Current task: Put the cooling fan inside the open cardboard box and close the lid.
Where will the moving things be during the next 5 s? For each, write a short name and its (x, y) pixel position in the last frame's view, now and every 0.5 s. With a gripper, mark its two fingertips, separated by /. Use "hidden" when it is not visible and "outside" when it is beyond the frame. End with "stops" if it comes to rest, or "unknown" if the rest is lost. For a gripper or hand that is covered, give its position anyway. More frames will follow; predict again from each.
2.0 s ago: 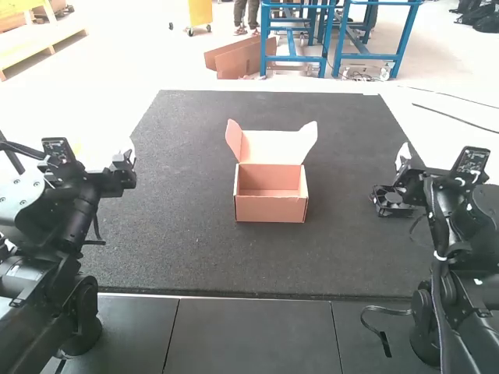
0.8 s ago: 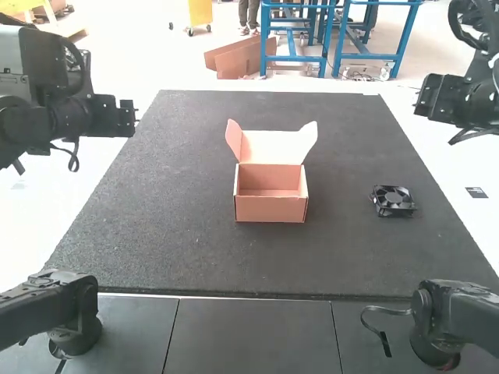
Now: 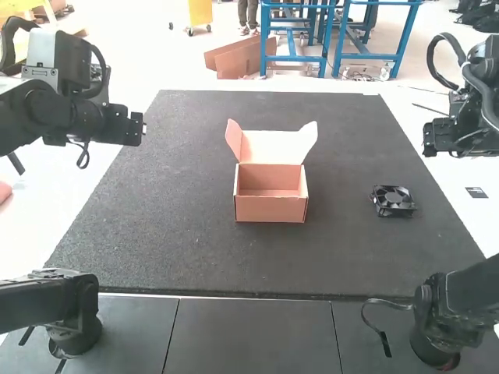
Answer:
black cooling fan: (393, 201) (393, 201) (393, 201) (393, 201) (393, 201) (398, 201) (399, 195) (399, 154) (346, 131) (300, 144) (278, 160)
robot's left gripper: (93, 127)/(139, 129) (93, 126)/(139, 128) (95, 121)/(141, 124) (98, 118)/(143, 121) (97, 120)/(142, 123) (97, 120)/(142, 123) (97, 117)/(142, 120) (102, 139)/(146, 142) (102, 138)/(146, 142) (103, 139)/(146, 144) (104, 141)/(147, 147)
robot's right gripper: (429, 155)/(470, 153) (418, 175)/(455, 175) (412, 195)/(448, 196) (412, 196)/(447, 198) (409, 201)/(444, 203) (416, 204)/(424, 205) (417, 203)/(417, 203) (426, 159)/(426, 159) (370, 133)/(370, 133) (314, 148)/(314, 148) (301, 170)/(301, 170)

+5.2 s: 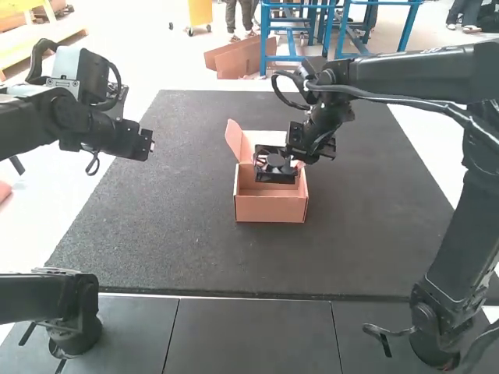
black cooling fan: (275, 164) (270, 170) (269, 184) (270, 193) stops
robot's left gripper: (104, 141)/(147, 147) (104, 141)/(147, 147) (104, 143)/(147, 148) (103, 142)/(146, 147) (114, 140)/(155, 145) (148, 127)/(185, 132) (174, 126)/(207, 129) (183, 124)/(215, 126) (197, 119)/(229, 122) (202, 121)/(234, 124) (201, 124)/(233, 127)
robot's right gripper: (295, 166)/(295, 166) (289, 171)/(289, 171) (288, 184)/(288, 184) (270, 168)/(293, 173) (272, 118)/(304, 125) (309, 114)/(341, 117) (307, 114)/(338, 118) (299, 107)/(329, 111) (298, 116)/(326, 120) (301, 123)/(315, 126) (304, 123)/(310, 125)

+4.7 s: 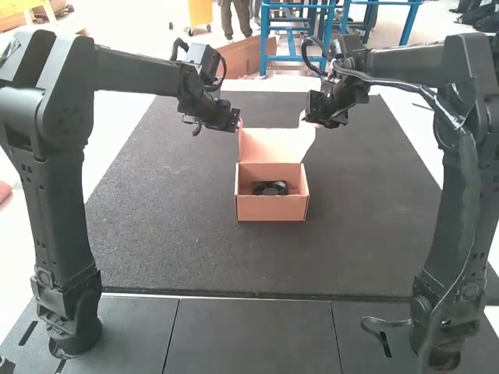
robot's left gripper: (201, 123)/(233, 126) (201, 124)/(233, 127) (201, 124)/(233, 128) (200, 126)/(232, 130) (203, 129)/(235, 132) (199, 123)/(232, 127) (202, 132)/(235, 138) (197, 136)/(231, 142) (205, 138)/(238, 142) (204, 151)/(237, 156) (197, 160)/(231, 166)
robot's right gripper: (301, 123)/(312, 125) (308, 123)/(313, 124) (310, 123)/(311, 123) (309, 124)/(309, 124) (304, 128)/(304, 128) (305, 135)/(305, 135) (307, 144)/(307, 144) (307, 157)/(307, 157) (307, 165)/(307, 165) (306, 182)/(306, 182) (304, 182)/(304, 182)

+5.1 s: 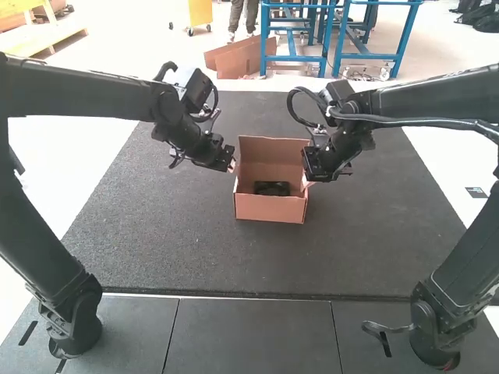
brown cardboard box: (271, 180) (271, 180) (271, 180) (271, 182) (271, 183) (271, 186) (271, 192) stops
robot's left gripper: (197, 161)/(231, 166) (196, 158)/(230, 164) (178, 137)/(214, 142) (202, 107)/(237, 113) (231, 117)/(265, 126) (228, 135)/(260, 147) (234, 151)/(265, 164) (234, 164)/(264, 177) (234, 136)/(267, 147) (194, 84)/(231, 88) (154, 64)/(195, 66)
robot's right gripper: (306, 183)/(306, 183) (293, 181)/(324, 178) (297, 165)/(328, 161) (339, 117)/(377, 115) (378, 140)/(419, 142) (370, 151)/(409, 153) (365, 152)/(403, 156) (364, 155)/(401, 159) (363, 150)/(399, 154) (366, 99)/(404, 102) (374, 90)/(413, 93)

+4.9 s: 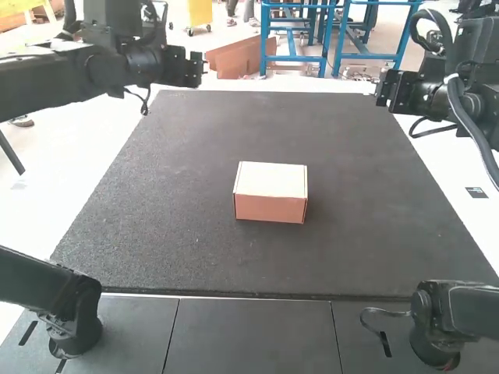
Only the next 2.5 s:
robot's left gripper: (166, 63)/(206, 64) (113, 88)/(158, 88) (95, 117)/(142, 118) (99, 151)/(144, 154) (92, 172)/(136, 170) unknown
robot's right gripper: (372, 89)/(411, 92) (384, 101)/(426, 103) (389, 121)/(432, 124) (383, 153)/(426, 154) (386, 177)/(429, 177) unknown

